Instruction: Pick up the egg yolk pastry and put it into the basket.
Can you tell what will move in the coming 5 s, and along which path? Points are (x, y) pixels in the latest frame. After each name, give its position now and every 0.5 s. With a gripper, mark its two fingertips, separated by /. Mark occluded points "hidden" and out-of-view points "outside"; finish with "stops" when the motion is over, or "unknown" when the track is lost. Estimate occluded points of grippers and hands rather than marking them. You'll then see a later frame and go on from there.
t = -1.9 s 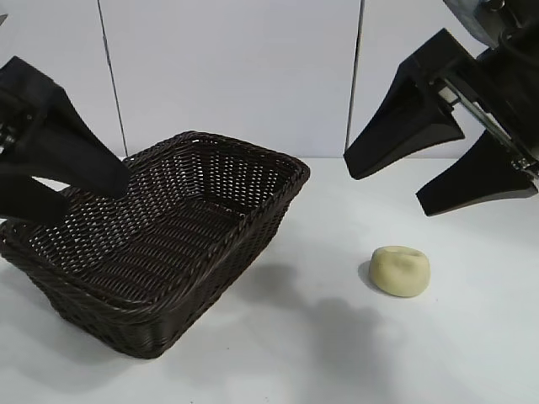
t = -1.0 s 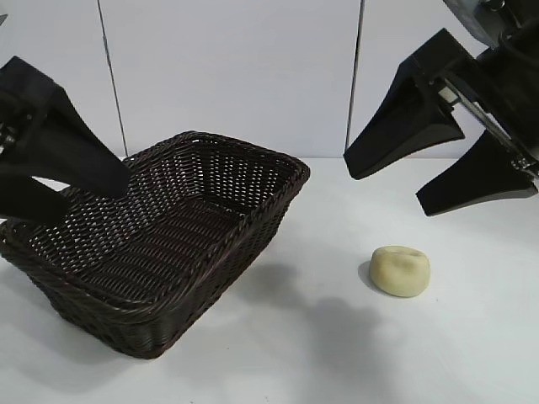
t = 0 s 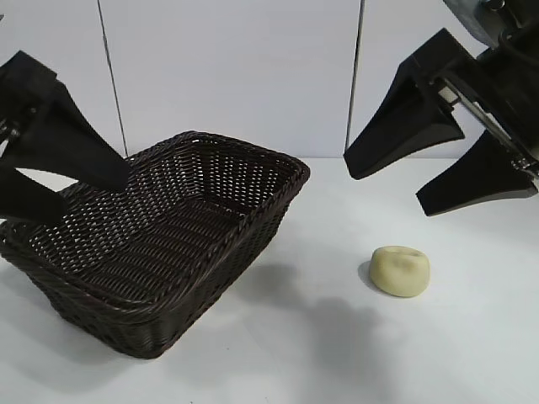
dark wicker basket: (154, 239) (154, 239) (154, 239) (154, 239) (154, 239) (154, 239) (154, 239) (154, 239) (155, 239) (167, 242) (177, 242)
left gripper: (126, 182)/(62, 215) (100, 129)/(20, 186) (135, 169)/(36, 226) (110, 195)/(2, 239) (110, 236)/(8, 288) (105, 231)/(19, 290) (79, 245)/(0, 308) (85, 268)/(2, 332) (91, 266)/(12, 329) (79, 278)/(37, 317) (71, 282)/(57, 301)

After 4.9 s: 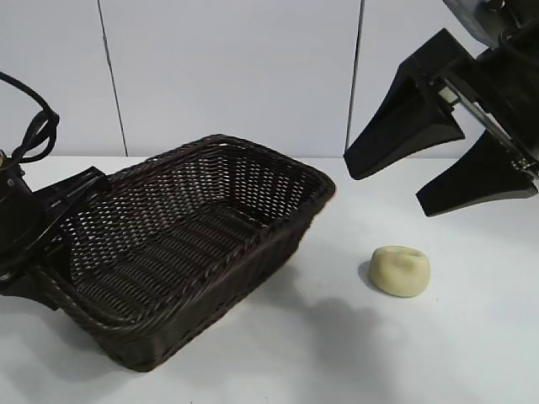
dark wicker basket: (176, 245) (181, 234) (178, 219) (174, 208) (188, 236) (193, 246) (197, 255) (197, 261) stops
left gripper: (71, 288)/(56, 308) (73, 262)/(60, 280) (64, 230)/(44, 245) (54, 204)/(26, 214) (76, 223)/(42, 226) (89, 230)/(54, 228) (106, 232)/(56, 231) (132, 225)/(43, 237) (120, 200)/(33, 218) (61, 151)/(7, 167) outside

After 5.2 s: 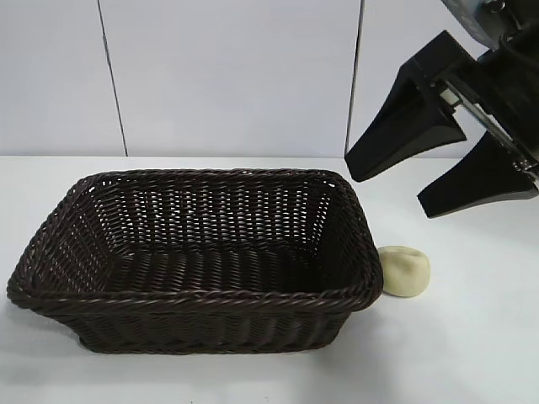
pale yellow egg yolk pastry: (400, 271) (400, 271) (400, 271) (400, 271) (400, 271) (400, 271) (400, 271) (400, 271) (400, 271) (404, 272) (410, 253)
right gripper: (350, 172)/(423, 208) (350, 172)/(423, 208) (350, 172)/(423, 208) (354, 164)/(428, 200) (366, 136)/(445, 172) (389, 144)/(472, 168) (409, 174)/(491, 193) (403, 207)/(480, 225) (382, 235)/(456, 255) (392, 254)/(431, 261) (408, 238)/(428, 237)

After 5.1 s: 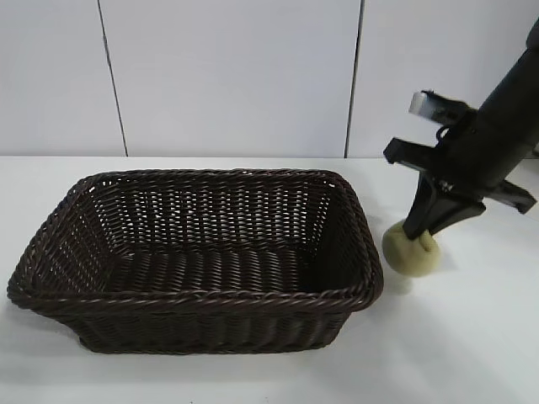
pale yellow egg yolk pastry: (411, 249) (416, 116) (311, 144) (239, 188) (234, 253) (229, 265) (234, 265) stops
right gripper: (410, 235)/(428, 233) (418, 99)/(440, 95) (312, 127)/(334, 125) (238, 173)/(257, 171) (232, 241)/(252, 237) (160, 252)/(249, 251) (136, 190)/(221, 205) (203, 145)/(287, 152) (375, 137)/(449, 130) (479, 131)/(537, 128) (519, 135)/(537, 133)

